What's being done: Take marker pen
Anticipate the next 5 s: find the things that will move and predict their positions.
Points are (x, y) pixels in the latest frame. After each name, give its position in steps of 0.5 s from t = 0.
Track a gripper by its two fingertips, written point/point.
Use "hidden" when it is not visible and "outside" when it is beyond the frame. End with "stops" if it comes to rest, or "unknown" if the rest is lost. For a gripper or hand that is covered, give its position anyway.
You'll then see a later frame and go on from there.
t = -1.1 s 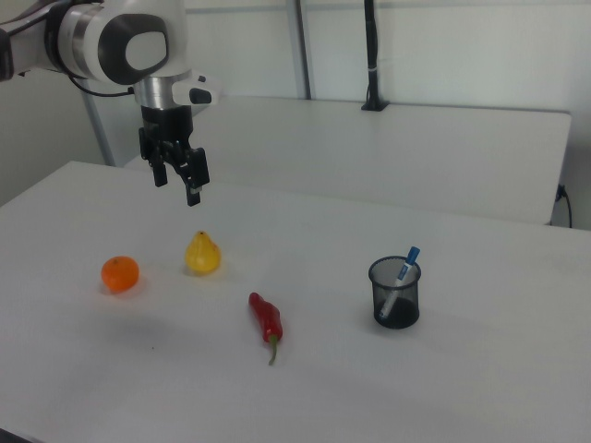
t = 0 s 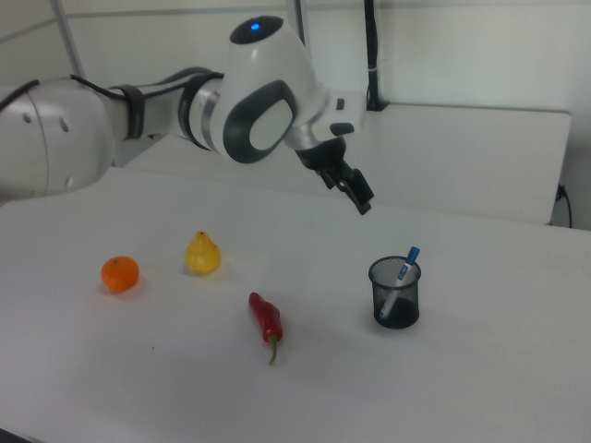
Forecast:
blue and white marker pen: (399, 282) (399, 282) (399, 282) (400, 283) (402, 285) (405, 274) (407, 260) (383, 241) (354, 220) (318, 208) (264, 221)
gripper: (365, 209)/(335, 186) (416, 233)/(383, 215) (431, 240)/(398, 222) (429, 260)/(397, 242) (428, 265)/(404, 253) (425, 245)/(419, 242) (428, 232)/(423, 229) (433, 186)/(428, 183) (404, 170)/(400, 166) (352, 178)/(348, 175) (292, 187)/(288, 184)

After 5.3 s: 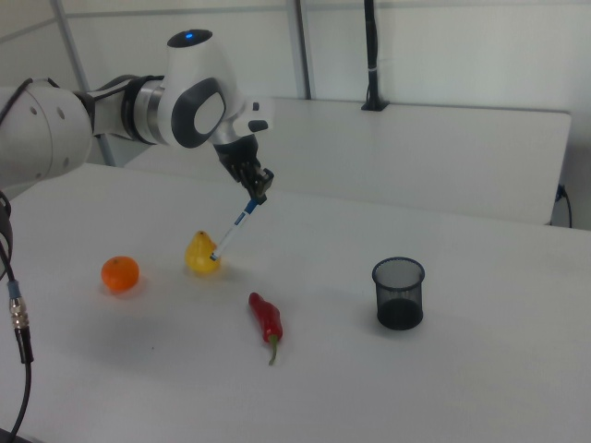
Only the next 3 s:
blue and white marker pen: (235, 228) (230, 250) (225, 272) (227, 280) (229, 284) stops
gripper: (263, 201)/(259, 199) (248, 231)/(243, 229) (244, 249)/(239, 248) (252, 248)/(235, 244) (258, 225)/(228, 215) (231, 206)/(202, 192) (214, 200)/(184, 186)

